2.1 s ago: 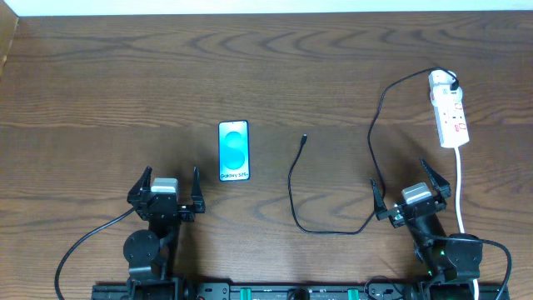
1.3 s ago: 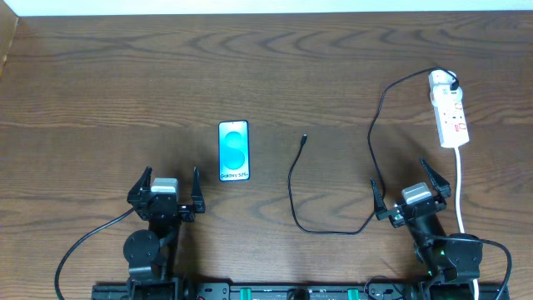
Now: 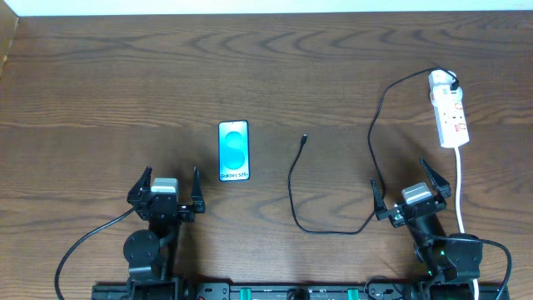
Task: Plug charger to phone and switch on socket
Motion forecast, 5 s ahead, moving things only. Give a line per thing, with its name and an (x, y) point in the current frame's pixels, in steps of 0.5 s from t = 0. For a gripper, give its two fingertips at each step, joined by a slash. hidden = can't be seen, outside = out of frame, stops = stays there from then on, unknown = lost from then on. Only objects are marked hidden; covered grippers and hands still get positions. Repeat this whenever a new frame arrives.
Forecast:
robot's left gripper: (152, 168)/(196, 172) (152, 168)/(196, 172) (152, 168)/(196, 172) (157, 165)/(200, 170) (159, 127)/(202, 134) (166, 87)/(207, 91) (204, 100)/(241, 105) (206, 108)/(242, 106) (211, 130)/(247, 129) (216, 142)/(251, 140) (217, 143)/(252, 140)

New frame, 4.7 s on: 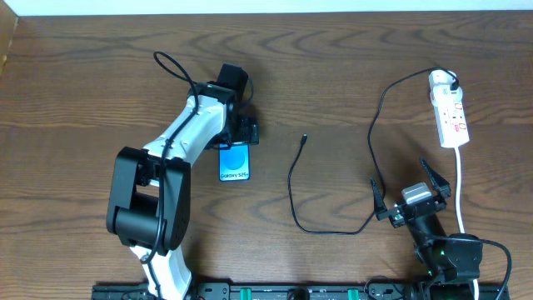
blue-screen smartphone: (234, 151) (234, 151) (234, 152) (234, 150) (234, 149) (234, 148) (238, 143) (233, 139) (228, 144) (229, 154) (228, 156)
robot's left gripper: (216, 143)/(251, 140) (219, 151)/(253, 149) (221, 154)/(251, 151) (223, 154)/(250, 152) (223, 151)/(250, 149) (224, 148)/(251, 145) (230, 144)/(257, 138) (224, 141)/(249, 130) (218, 146)/(245, 139) (217, 158)/(243, 152) (214, 157)/(248, 150)

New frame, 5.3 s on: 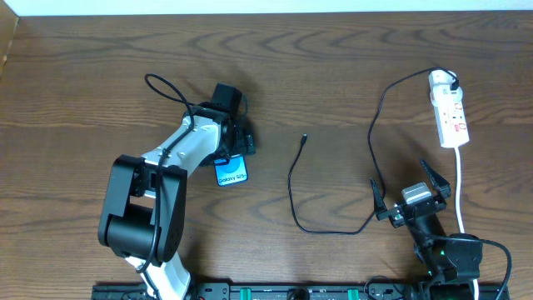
blue-screen smartphone: (228, 156) (228, 156) (228, 164) (230, 159) (231, 146) (231, 133) (233, 127) (235, 123) (239, 119) (243, 114) (246, 109)
robot's left gripper: (214, 158)/(247, 150) (217, 156)/(242, 151) (216, 164)/(241, 159) (220, 159)/(243, 148) (224, 151)/(244, 137) (223, 131)/(244, 117) (225, 126)/(244, 110) (226, 123)/(245, 107) (232, 123)/(249, 105) (241, 121)/(250, 96) (250, 118)/(255, 90)
robot's right gripper: (376, 179)/(421, 161) (376, 179)/(421, 161) (376, 179)/(421, 161) (376, 179)/(421, 161) (376, 179)/(421, 161) (376, 179)/(421, 161) (370, 180)/(414, 160) (361, 173)/(401, 151) (352, 140)/(387, 123) (349, 132)/(382, 119) (347, 129)/(380, 127)

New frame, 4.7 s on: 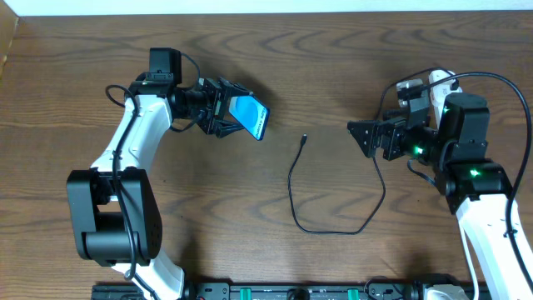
blue-screen smartphone: (244, 112) (248, 107) (247, 103) (247, 104) (247, 104) (247, 104) (247, 103) (251, 99) (262, 80) (264, 72) (258, 62)
robot's left gripper: (245, 121)/(252, 94) (251, 118)/(255, 89) (249, 113)/(253, 85) (249, 115)/(253, 87) (249, 115)/(253, 87) (249, 115)/(253, 87) (249, 115)/(253, 87) (249, 119)/(254, 79) (248, 107)/(256, 71) (254, 76)/(258, 54) (255, 58)/(256, 51)
robot's right gripper: (350, 125)/(384, 117) (343, 136)/(379, 134) (320, 111)/(357, 106) (267, 109)/(295, 100) (251, 112)/(270, 108) (248, 113)/(260, 111) (253, 108)/(255, 108) (257, 103)/(257, 103) (274, 78)/(274, 78) (260, 67)/(260, 67) (256, 62)/(256, 62)

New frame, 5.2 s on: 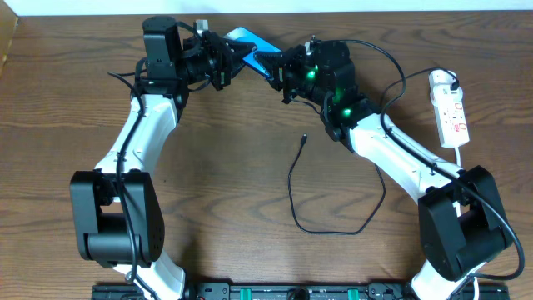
blue-screen smartphone: (256, 55) (252, 51) (256, 48) (248, 56) (237, 70) (222, 67) (224, 70) (225, 73) (226, 68) stops
black charging cable: (371, 152) (371, 152) (371, 152) (371, 152) (371, 152) (371, 152) (369, 151) (367, 149) (364, 147) (359, 145) (354, 143)
robot's left gripper: (255, 50)/(255, 47) (255, 42)/(255, 41) (256, 43)/(257, 42) (250, 53)/(250, 52) (238, 65)/(238, 64) (223, 62)/(224, 61) (224, 64)/(224, 63) (226, 69)/(226, 68) (228, 62)/(228, 62) stops
robot's right gripper: (257, 58)/(257, 58) (256, 54)/(257, 64) (271, 46)/(277, 71) (310, 78)/(328, 99) (306, 119)/(326, 126) (297, 148)/(309, 150) (295, 148)/(297, 149) (273, 133)/(273, 133) (267, 115)/(267, 115) (252, 130)/(252, 130) (249, 123)/(249, 123)

